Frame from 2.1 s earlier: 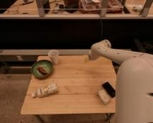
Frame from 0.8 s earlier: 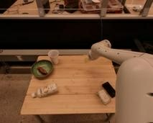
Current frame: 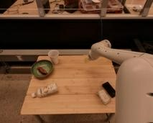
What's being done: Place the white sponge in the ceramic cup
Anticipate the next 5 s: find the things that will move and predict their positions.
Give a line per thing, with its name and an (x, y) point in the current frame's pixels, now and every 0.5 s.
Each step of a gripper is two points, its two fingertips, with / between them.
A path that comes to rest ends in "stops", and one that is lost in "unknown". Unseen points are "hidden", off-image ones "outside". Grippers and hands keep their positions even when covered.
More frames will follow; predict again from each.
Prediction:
robot's right gripper: (93, 57)/(84, 62) (92, 58)/(86, 62) (97, 65)/(93, 67) (101, 67)/(96, 69) (102, 72)/(101, 73) (109, 78)/(102, 82) (109, 81)/(98, 87) (109, 81)/(98, 87) (110, 88)/(99, 95) (107, 91)/(97, 98) (107, 92)/(96, 99)

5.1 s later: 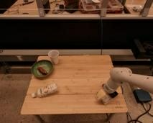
white sponge: (104, 97) (104, 97) (104, 97) (104, 97) (104, 97) (102, 96) (97, 93) (90, 81) (81, 65) (77, 61) (70, 54)
robot's right gripper: (108, 92)/(97, 99) (114, 88)/(102, 93) (110, 91)/(100, 98) (107, 91)/(98, 99) (106, 91)/(97, 100) (105, 92)/(97, 100) (101, 95)/(99, 97) (88, 80)/(87, 81) (76, 63)/(76, 63) (76, 63)/(76, 63) (70, 55)/(70, 56)

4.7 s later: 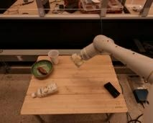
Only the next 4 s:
white sponge: (77, 60) (65, 50) (59, 47) (55, 46) (52, 46) (51, 47) (50, 48) (49, 47) (51, 46)
robot's right gripper: (75, 61)/(75, 62) (65, 51)/(64, 52) (58, 49)/(58, 49) (54, 47)/(54, 48) (51, 48)/(50, 49) (50, 48)/(50, 49) (49, 48)/(47, 51) (49, 44)/(46, 53) (52, 42)/(48, 52)

